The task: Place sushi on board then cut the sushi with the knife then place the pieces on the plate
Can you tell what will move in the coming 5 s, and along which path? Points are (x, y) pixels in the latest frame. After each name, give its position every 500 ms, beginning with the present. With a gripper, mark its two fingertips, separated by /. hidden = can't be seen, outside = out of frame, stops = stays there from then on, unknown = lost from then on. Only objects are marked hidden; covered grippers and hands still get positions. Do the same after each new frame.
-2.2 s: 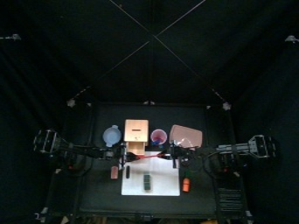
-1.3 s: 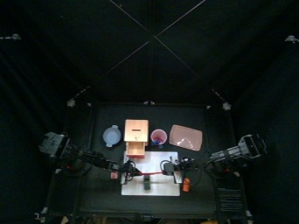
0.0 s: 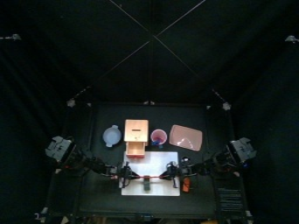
red knife: (151, 177) (152, 178) (152, 179) (151, 177) (151, 175) (151, 179) (151, 183) stops
dark green sushi piece: (147, 178) (147, 178) (147, 178) (147, 175) (147, 172) (147, 171) stops
left gripper: (141, 177)/(141, 178) (141, 178)/(141, 179) (142, 179)/(142, 180) (141, 176)/(141, 178) (141, 175)/(141, 176) (141, 179)/(141, 180) (141, 183)/(141, 185) stops
right gripper: (159, 176)/(159, 178) (159, 177)/(159, 179) (159, 178)/(159, 180) (159, 176)/(159, 178) (158, 174)/(158, 176) (159, 178)/(159, 180) (159, 182)/(159, 184) stops

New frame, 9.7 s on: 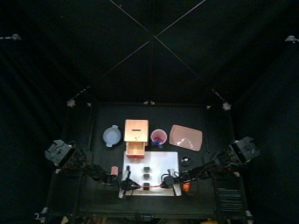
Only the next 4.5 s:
red knife: (152, 187) (152, 187) (152, 186) (152, 186) (152, 186) (151, 185) (152, 184) (154, 181) (157, 177) (162, 174)
left gripper: (141, 186)/(141, 188) (142, 186)/(142, 188) (142, 185)/(142, 186) (142, 185)/(142, 186) (142, 185)/(142, 186) (142, 184)/(142, 186) (142, 183)/(142, 185) (143, 180)/(143, 182) (144, 172)/(143, 179) (145, 167)/(144, 176)
right gripper: (159, 186)/(159, 187) (160, 186)/(160, 187) (160, 185)/(160, 186) (160, 185)/(160, 186) (159, 184)/(159, 186) (159, 184)/(159, 185) (159, 183)/(159, 185) (162, 180)/(162, 182) (166, 176)/(166, 178) (172, 175)/(172, 177)

